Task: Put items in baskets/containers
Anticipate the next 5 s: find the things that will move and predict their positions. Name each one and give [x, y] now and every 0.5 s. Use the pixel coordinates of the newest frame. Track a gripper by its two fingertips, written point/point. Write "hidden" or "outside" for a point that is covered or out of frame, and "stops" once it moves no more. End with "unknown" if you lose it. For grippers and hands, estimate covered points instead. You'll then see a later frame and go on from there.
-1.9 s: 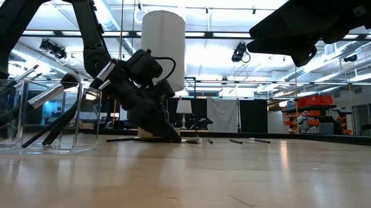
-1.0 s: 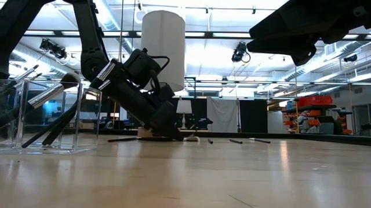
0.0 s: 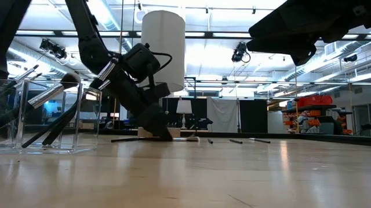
large makeup brush with pale-tipped bristles: [168, 139] [168, 139] [168, 139] [168, 139] [170, 140] [170, 140] [170, 140] [170, 140] [171, 140] [176, 140] [175, 140]
robot's left gripper: [166, 139]/[168, 141] [168, 141]/[170, 142] [165, 148]/[166, 148] [171, 143]/[171, 143] [177, 138]/[177, 138] [176, 140]/[177, 141] [177, 149]/[176, 149] [178, 151]/[178, 152] [180, 150]/[180, 150] [189, 131]/[189, 131] [183, 132]/[183, 132]

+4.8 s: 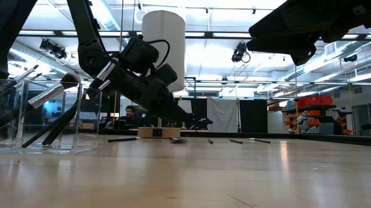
large makeup brush with pale-tipped bristles: [175, 140] [175, 140] [175, 140] [177, 140] [183, 141] [185, 141] stops
small black makeup brush: [210, 141] [210, 141] [210, 141] [212, 141] [220, 141] [228, 141] [231, 141] [234, 141] stops
robot's left gripper: [192, 121]/[192, 121] [177, 126]/[175, 128] [179, 137]/[172, 141] [179, 142]/[179, 142] [190, 139]/[190, 139] [195, 129]/[196, 129] [187, 120]/[187, 120] [185, 125]/[183, 126] [187, 124]/[186, 124] [189, 148]/[189, 150] [189, 157]/[189, 157]

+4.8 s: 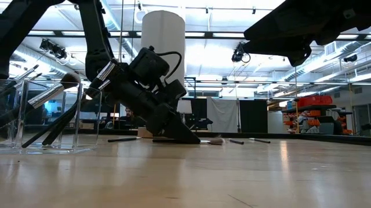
large makeup brush with pale-tipped bristles: [188, 141] [188, 138] [188, 136] [199, 82] [205, 42] [202, 23] [200, 8] [198, 7] [197, 7] hidden hidden
robot's left gripper: [189, 158]/[189, 158] [193, 149]/[193, 150] [197, 136]/[197, 136] [216, 87]/[216, 86] [219, 27]/[218, 25] [226, 0]/outside outside outside stops
robot's right gripper: [245, 38]/[244, 49] [264, 27]/[258, 41] [264, 27]/[258, 41] [254, 79]/[254, 88] [204, 53]/[211, 61] [197, 25]/[202, 34] [198, 25]/[199, 26] [198, 16]/[201, 22] [203, 20]/[203, 20] [232, 8]/[236, 14] outside/[227, 5]

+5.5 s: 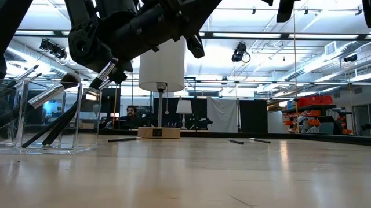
large makeup brush with pale-tipped bristles: hidden [243, 10] [243, 27] [240, 43] [236, 46] [239, 52] [238, 48] [235, 42] [231, 36] [227, 30] [228, 32]
robot's left gripper: outside [236, 18]/[233, 2] [258, 49]/[261, 41] [247, 57]/[251, 52] [232, 57]/[234, 50] [217, 53]/[215, 41] [214, 53]/[215, 45] [232, 53]/[234, 43] [236, 51]/[238, 41] [238, 44]/[239, 40] [241, 35]/[241, 33]
robot's right gripper: outside outside [240, 9]/[240, 11] [237, 16]/[237, 17] [238, 20]/[238, 21] [241, 29]/[241, 30] [243, 24]/[243, 25] [239, 17]/[239, 18] [235, 12]/[235, 14] [232, 7]/[233, 8] [233, 7]/[233, 11]

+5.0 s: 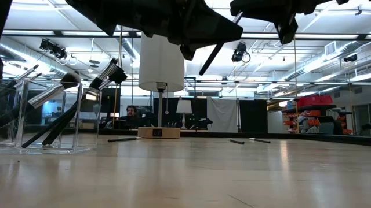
large makeup brush with pale-tipped bristles: [228, 32] [166, 35] [103, 38] [88, 50] [85, 65] [81, 82] [73, 97] stops
robot's left gripper: [241, 35]/[241, 33] outside [110, 38]/[109, 36] [101, 68]/[99, 66] [100, 72]/[98, 70] [98, 86]/[96, 83] [96, 84]/[91, 77] [98, 67]/[93, 60] [126, 4]/outside [169, 44]/[171, 42] [143, 93]/[150, 94]
robot's right gripper: [233, 7]/[233, 11] outside outside outside outside outside outside outside outside [261, 44]/[264, 52] [263, 48]/[266, 56]

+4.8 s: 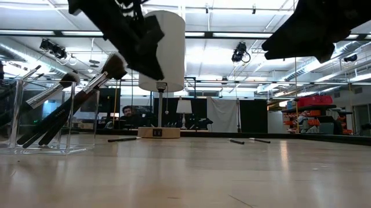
thin black makeup brush: [128, 139] [128, 139] [128, 139] [125, 139] [123, 137] [136, 113] [159, 75] [177, 44] [178, 39] [186, 46] [205, 58]
robot's left gripper: [160, 77]/[164, 76] [131, 115]/[142, 114] [132, 133]/[141, 133] [129, 149]/[131, 149] [134, 145]/[134, 145] [150, 129]/[150, 129] [178, 73]/[178, 72] [191, 36]/[191, 35] [192, 34]/[192, 33] [192, 39]/[192, 32] [206, 59]/[209, 54]
robot's right gripper: [263, 48]/[266, 56] [262, 48]/[265, 56] [259, 48]/[262, 56] [259, 48]/[262, 56] [262, 49]/[264, 57] [261, 48]/[264, 57] [242, 63]/[246, 69] [194, 27]/[198, 37] [195, 18]/[196, 23] [201, 21]/[201, 21] [218, 28]/[218, 28]

